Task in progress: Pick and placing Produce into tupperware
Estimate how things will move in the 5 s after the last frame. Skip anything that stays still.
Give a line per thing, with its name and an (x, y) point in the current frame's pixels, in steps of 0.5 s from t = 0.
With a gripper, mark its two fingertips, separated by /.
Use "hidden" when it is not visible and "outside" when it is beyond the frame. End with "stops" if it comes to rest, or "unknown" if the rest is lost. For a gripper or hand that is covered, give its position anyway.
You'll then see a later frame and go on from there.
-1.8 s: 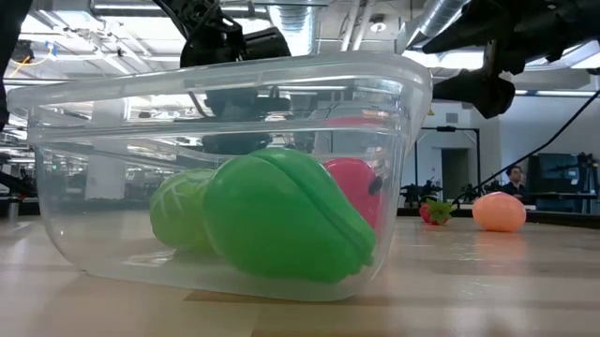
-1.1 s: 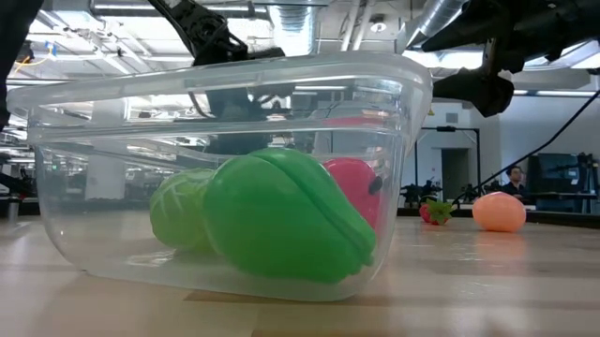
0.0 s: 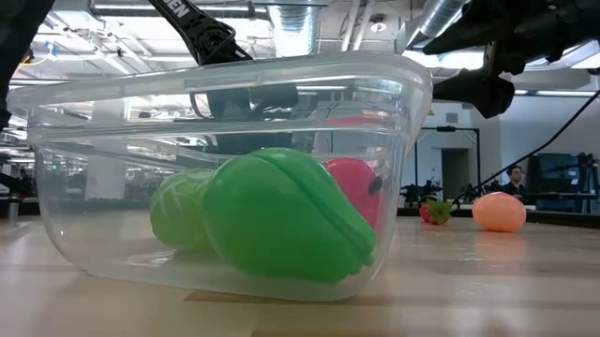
purple striped toy onion: hidden hidden hidden hidden (290, 139) (280, 86) (260, 40) (237, 21) (222, 9) (261, 43) (268, 70)
robot's left gripper: (256, 214)/(253, 217) (255, 214)/(254, 216) (273, 197)/(272, 198) (291, 173)/(289, 173) (289, 157)/(286, 154) (292, 96)/(291, 85) (269, 63)/(270, 43) (255, 41)/(255, 7) (240, 24)/outside (284, 72)/(289, 18) (302, 150)/(312, 107)

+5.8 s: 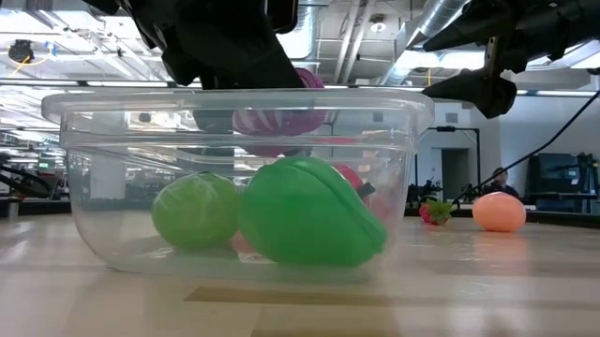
purple striped toy onion: (279, 112) (278, 150) (270, 205) stops
light green toy cabbage: (197, 211) (197, 211) (168, 212) stops
robot's left gripper: (300, 145)/(308, 107) (296, 128)/(303, 79) (284, 116)/(286, 62) (230, 73)/(225, 51) (201, 104)/(175, 109) (204, 143)/(158, 149) (240, 132)/(193, 141) (248, 164)/(198, 177) (264, 162)/(213, 178) (265, 165)/(215, 180) (264, 177)/(211, 191)
robot's right gripper: (424, 50)/(423, 93) (424, 50)/(423, 93) (424, 49)/(423, 93) (425, 44)/(423, 89) (427, 45)/(427, 91) (419, 47)/(426, 94) (410, 54)/(421, 102) (401, 29)/(408, 80) (403, 15)/(408, 68) stops

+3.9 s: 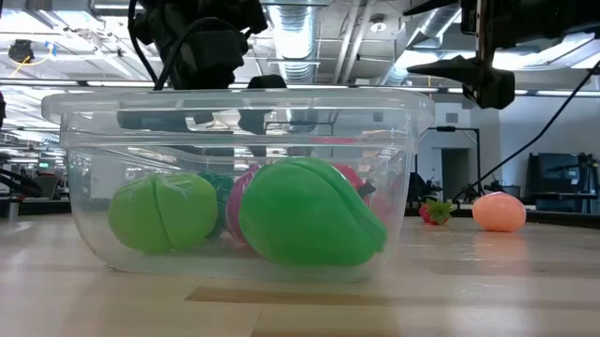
robot's left gripper: (263, 163)/(212, 180) (265, 165)/(215, 180) (264, 168)/(211, 183) (278, 182)/(224, 195) (284, 196)/(228, 207) (284, 206)/(226, 214) (282, 207)/(228, 213) (272, 211)/(222, 216) (269, 211)/(219, 216) (271, 211)/(215, 216) (258, 232)/(198, 235)

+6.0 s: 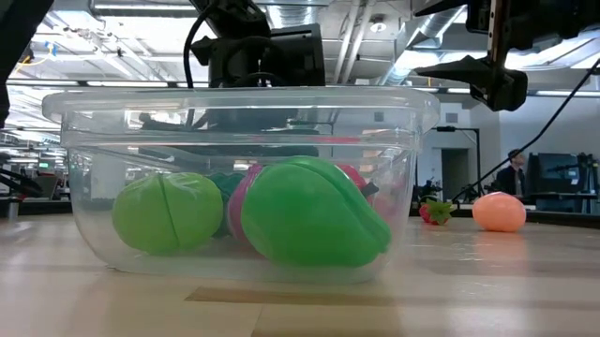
red-orange toy tomato: hidden hidden (283, 146) (275, 124) (253, 110) (267, 57) (254, 9) hidden hidden hidden hidden
robot's left gripper: (260, 229)/(216, 231) (276, 208)/(242, 209) (289, 169)/(261, 164) (285, 146)/(258, 132) (251, 141)/(225, 119) (277, 85)/(258, 65) (267, 22)/(255, 3) outside outside outside outside

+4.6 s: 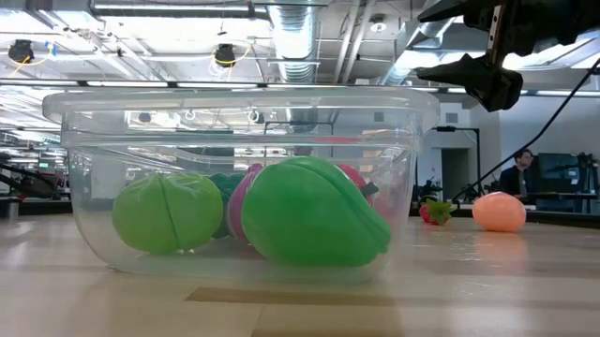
red-orange toy tomato: hidden hidden (178, 17) (213, 43) (228, 113) (225, 156) (220, 161) (215, 167) stops
light green toy cabbage: (168, 213) (168, 213) (168, 213) (168, 213) (160, 213) (153, 213) (149, 213) stops
robot's left gripper: outside (188, 9)/outside (196, 45)/(195, 4) (231, 87)/(222, 37) (257, 118)/(248, 76) (262, 118)/(251, 70) (254, 91)/(249, 50) (230, 66)/(226, 38) (220, 73)/(219, 52) (222, 75)/(225, 55) (222, 75)/(225, 55)
robot's right gripper: (419, 21)/(418, 75) (416, 24)/(415, 77) (411, 30)/(409, 80) (411, 31)/(410, 81) (418, 26)/(414, 78) (427, 17)/(421, 74) (457, 29)/(452, 82) (492, 78)/(496, 114) (517, 146)/(526, 159) (515, 167)/(525, 168) (512, 175)/(517, 172)

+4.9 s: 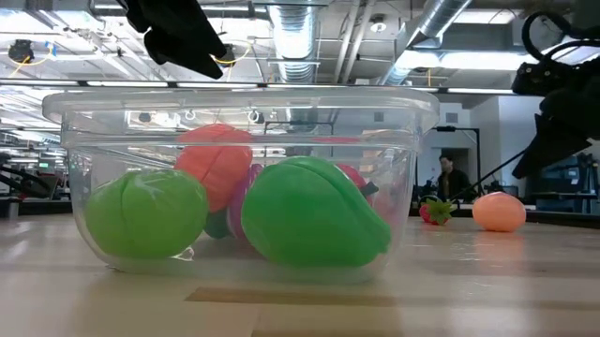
peach-coloured toy fruit: (499, 213) (499, 213) (499, 213) (499, 213) (501, 213) (501, 213) (501, 211) (500, 209) (494, 190) (482, 131) (472, 62)
robot's left gripper: (221, 75)/(225, 55) (216, 81)/(219, 63) (209, 87)/(211, 73) (204, 92)/(204, 79) (201, 94)/(201, 82) (198, 96)/(199, 85) (197, 97)/(197, 85) (196, 96)/(195, 84) (195, 96)/(194, 83) (196, 96)/(195, 83) (198, 94)/(199, 78)
robot's right gripper: (514, 175)/(519, 172) (503, 177)/(510, 173) (496, 176)/(496, 177) (495, 180)/(494, 183) (489, 200)/(487, 198) (491, 222)/(489, 218) (489, 222)/(487, 220) (487, 219)/(489, 219) (479, 197)/(482, 202) (463, 124)/(462, 146) (457, 35)/(448, 77)

